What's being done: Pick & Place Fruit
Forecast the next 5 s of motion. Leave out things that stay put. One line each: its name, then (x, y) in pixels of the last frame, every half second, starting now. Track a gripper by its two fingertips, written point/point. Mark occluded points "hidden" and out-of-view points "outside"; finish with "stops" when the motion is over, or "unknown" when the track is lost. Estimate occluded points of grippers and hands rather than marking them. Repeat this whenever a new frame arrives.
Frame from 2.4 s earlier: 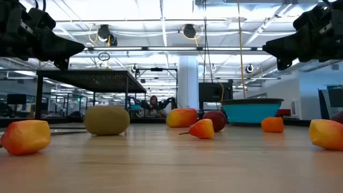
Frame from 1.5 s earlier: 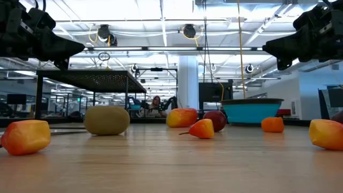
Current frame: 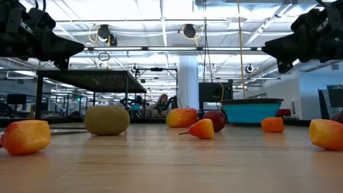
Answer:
robot's left gripper: (84, 48)/(83, 47) (84, 48)/(83, 47) (84, 41)/(83, 40) (85, 32)/(84, 31) (86, 33)/(85, 32) (86, 34)/(85, 32) (86, 34)/(85, 32) (86, 34)/(85, 32) (86, 34)/(85, 32) (85, 29)/(85, 27) (85, 25)/(84, 23)
robot's right gripper: (265, 59)/(262, 63) (263, 58)/(261, 62) (261, 28)/(260, 33) (257, 38)/(259, 41) (260, 59)/(263, 60) (271, 82)/(275, 82) (266, 90)/(277, 91) (263, 98)/(276, 98) (265, 107)/(277, 108) (269, 110)/(273, 110) (267, 107)/(268, 107)

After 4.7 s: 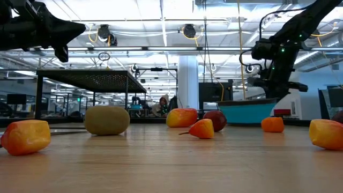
blue colander with dark rim: (249, 112) (245, 109) (229, 70) (213, 44) (204, 38) (199, 35) (203, 29) (205, 25) (203, 23) (198, 23) (195, 24)
robot's left gripper: (85, 28)/(84, 27) (82, 15)/(81, 13) (81, 11)/(80, 10) (84, 19)/(83, 16) (105, 18)/(105, 8) (138, 13)/(141, 5) (162, 15)/(167, 9) (170, 18)/(178, 16) (172, 19)/(180, 16) (172, 22)/(179, 19) (175, 21)/(175, 20)
robot's right gripper: (269, 109)/(270, 109) (263, 101)/(263, 101) (246, 70)/(246, 70) (228, 47)/(228, 48) (221, 50)/(221, 50) (217, 43)/(217, 43) (225, 30)/(225, 31) (227, 21)/(227, 21) (226, 21)/(226, 21) (219, 20)/(219, 21) (218, 22)/(219, 22)

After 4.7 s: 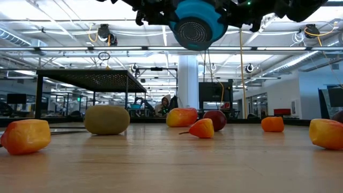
blue colander with dark rim: (198, 23) (193, 25) (183, 31) (173, 37) (163, 47) (150, 51) (132, 53) (120, 53) (115, 58) (114, 63) (116, 66)
robot's left gripper: (172, 22)/(179, 20) (174, 22)/(174, 22) (172, 28)/(172, 28) (155, 36)/(155, 36) (144, 50)/(144, 50) (132, 53)/(132, 53) (115, 54)/(115, 54) (102, 57)/(102, 57) (94, 59)/(94, 59) (97, 67)/(97, 67) (99, 73)/(99, 73)
robot's right gripper: (219, 21)/(219, 21) (215, 21)/(216, 22) (211, 27)/(216, 29) (218, 23)/(226, 28) (226, 29)/(234, 32) (231, 32)/(232, 32) (236, 29)/(236, 29) (247, 40)/(247, 40) (257, 26)/(257, 26) (256, 31)/(256, 31) (256, 28)/(256, 28)

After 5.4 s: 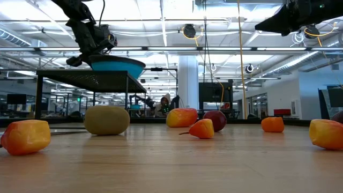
robot's left gripper: (99, 74)/(99, 73) (96, 75)/(97, 74) (93, 76)/(97, 74) (94, 76)/(102, 71) (87, 72)/(96, 67) (91, 55)/(100, 51) (99, 35)/(105, 31) (122, 16)/(122, 15) outside outside (139, 4)/(139, 3)
robot's right gripper: (255, 29)/(255, 29) (255, 29)/(255, 29) (255, 29)/(255, 29) (255, 29)/(255, 29) (255, 29)/(255, 29) (255, 28)/(255, 28) (255, 24)/(255, 24) (254, 25)/(254, 25) (254, 25)/(254, 25) (245, 30)/(245, 30) (225, 42)/(225, 42)

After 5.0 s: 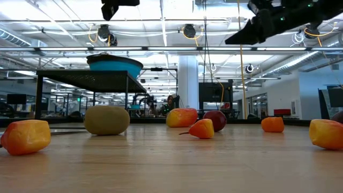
red-orange mango: (182, 117) (182, 117) (182, 117) (182, 117) (182, 117) (182, 117) (182, 117) (180, 117) (177, 117) (172, 117) (169, 117)
robot's left gripper: (139, 4)/(139, 3) (127, 13)/(127, 12) (120, 7)/(120, 7) (120, 8)/(120, 7) (120, 8)/(120, 7) (119, 9)/(119, 9) (104, 15)/(104, 14) (97, 12)/(97, 11) stops
robot's right gripper: (225, 42)/(225, 42) (213, 50)/(213, 50) (202, 67)/(201, 67) (195, 84)/(192, 80) (194, 83)/(189, 77) (196, 84)/(190, 79) (193, 92)/(186, 87) (189, 108)/(180, 102) (190, 120)/(181, 114) (190, 120)/(182, 115) (188, 118)/(180, 113)

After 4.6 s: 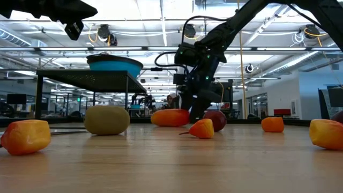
red-orange mango: (170, 117) (169, 117) (168, 117) (168, 117) (167, 117) (167, 117) (173, 90) (180, 55) (179, 29) (177, 16) (177, 10)
robot's left gripper: (97, 12)/(96, 11) (96, 11)/(96, 11) (96, 12)/(96, 11) (97, 12)/(96, 11) (96, 11)/(96, 11) (96, 12)/(96, 11) (98, 5)/(98, 3) outside outside outside (150, 7)/outside
robot's right gripper: (189, 120)/(182, 115) (186, 117)/(178, 112) (181, 113)/(177, 109) (168, 105)/(170, 103) (165, 117)/(168, 115) (166, 117)/(168, 115) (179, 111)/(179, 109) (181, 53)/(182, 52) (183, 29)/(186, 26) (177, 15)/(180, 10) (180, 14)/(182, 7)

